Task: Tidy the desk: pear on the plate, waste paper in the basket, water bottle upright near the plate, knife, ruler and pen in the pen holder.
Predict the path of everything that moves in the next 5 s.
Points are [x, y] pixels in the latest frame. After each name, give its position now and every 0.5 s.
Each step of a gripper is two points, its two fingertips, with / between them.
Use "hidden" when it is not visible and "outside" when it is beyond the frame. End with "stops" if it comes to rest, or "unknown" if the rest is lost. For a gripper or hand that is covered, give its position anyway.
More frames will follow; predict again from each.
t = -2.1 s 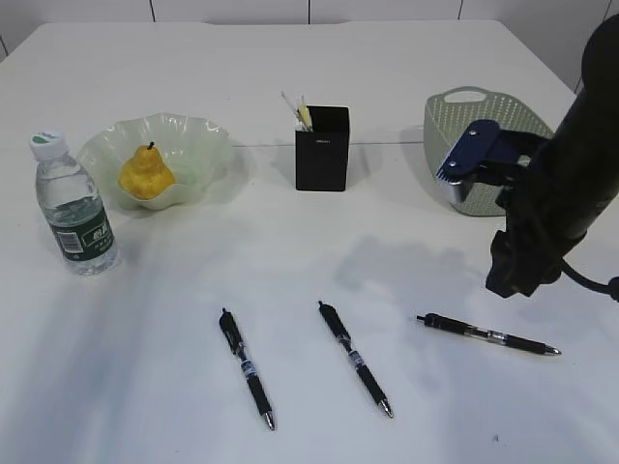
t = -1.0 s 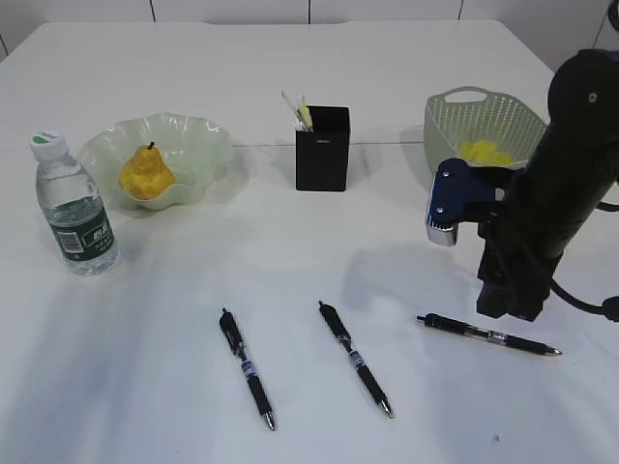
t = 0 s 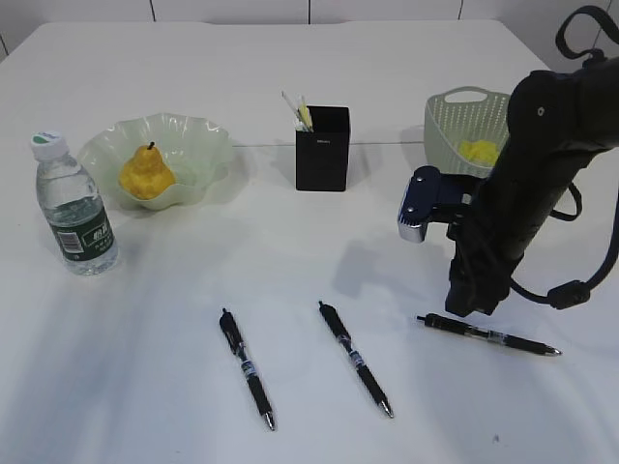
robot's right gripper: [454, 311]/[456, 286] [452, 319]/[455, 294] [452, 332]/[454, 308] [452, 338]/[454, 314] [452, 342]/[454, 318] [454, 341]/[455, 317] [453, 340]/[455, 316] [451, 340]/[453, 317] [452, 343]/[454, 319] [454, 341]/[456, 321] [455, 335]/[455, 327]

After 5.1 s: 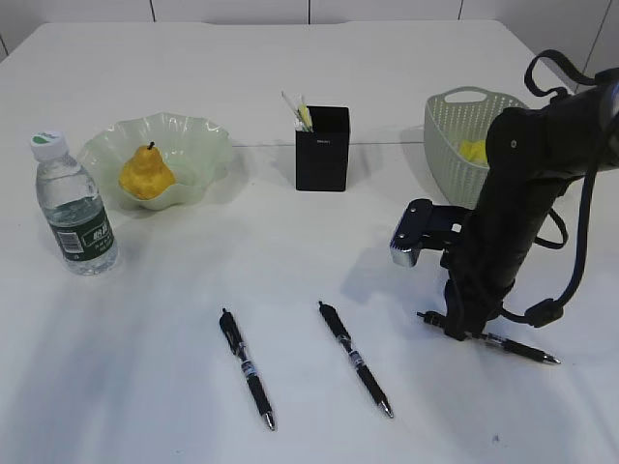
black ballpoint pen: [488, 337] [482, 347] [472, 353] [449, 291] [427, 230] [404, 177] [381, 136] [367, 102] [357, 71] [348, 58] [334, 58]
robot's right gripper: [454, 335]/[455, 328] [451, 333]/[455, 329] [441, 332]/[447, 329] [419, 262]/[425, 260] [401, 197]/[408, 195] [392, 151]/[398, 150] [368, 112]/[375, 110] [351, 68]/[358, 66] [346, 30]/[353, 27] [341, 19]/[348, 16] [334, 27]/[341, 25]

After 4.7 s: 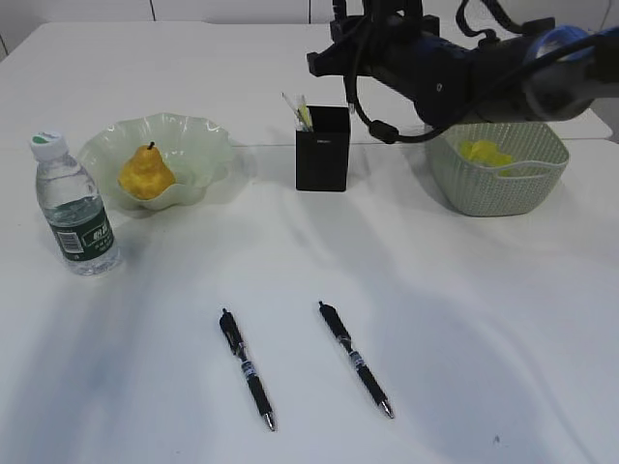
black ballpoint pen: [345, 56] [329, 59] [323, 72] [320, 98] [320, 100] [320, 102] [318, 145] stops
robot's right gripper: [338, 31]/[346, 28] [322, 32]/[329, 30] [314, 44]/[321, 42] [312, 64]/[319, 61] [312, 67]/[320, 64] [310, 68]/[322, 65] [307, 72]/[322, 67] [311, 45]/[326, 41] [326, 52]/[342, 47] [351, 57]/[368, 53] [345, 80]/[362, 77]

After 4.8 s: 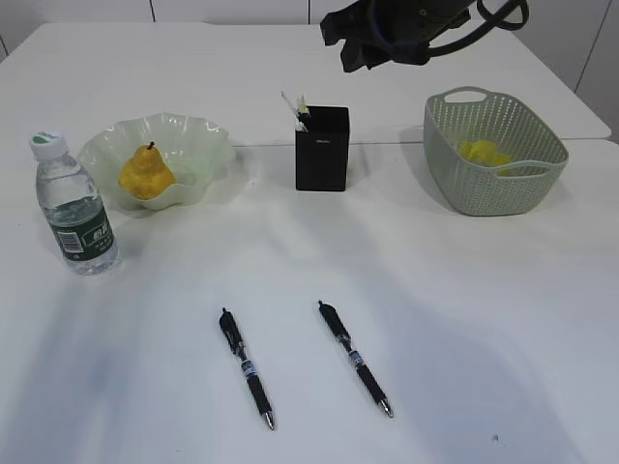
robot's right gripper: [346, 63]/[363, 60] [329, 117]/[346, 113] [324, 169]/[340, 164] [341, 224]/[358, 219] [327, 274]/[345, 268] [334, 289]/[352, 284] [337, 298]/[358, 292] [342, 313]/[364, 308] [339, 314]/[361, 309] [329, 313]/[349, 307] [324, 319]/[343, 313]

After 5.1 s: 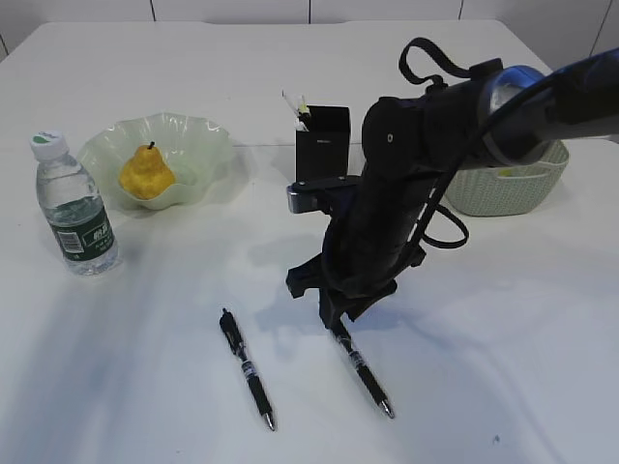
robot's right gripper: [324, 322]/[344, 316] [325, 327]/[345, 321] [325, 327]/[345, 320] [325, 326]/[345, 320] [318, 315]/[337, 309] [321, 324]/[340, 318] [325, 338]/[344, 332] [333, 341]/[353, 333] [336, 340]/[355, 333] [342, 338]/[350, 335] [343, 334]/[351, 331]

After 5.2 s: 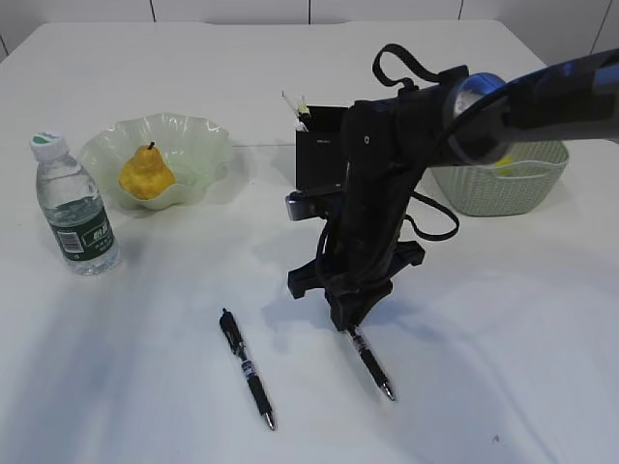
black ballpoint pen: [359, 342] [356, 339] [346, 293] [333, 229] [322, 184] [310, 138] [310, 94] [316, 53] [309, 56] [312, 53] [316, 49]
robot's right gripper: [339, 324]/[347, 321] [337, 321]/[345, 319] [323, 282]/[331, 280] [316, 204]/[323, 202] [304, 163]/[311, 161] [296, 117]/[303, 115] [292, 62]/[300, 60] [306, 23]/[313, 21] [296, 37]/[303, 35] [317, 21]/[324, 19] [314, 35]/[321, 33]

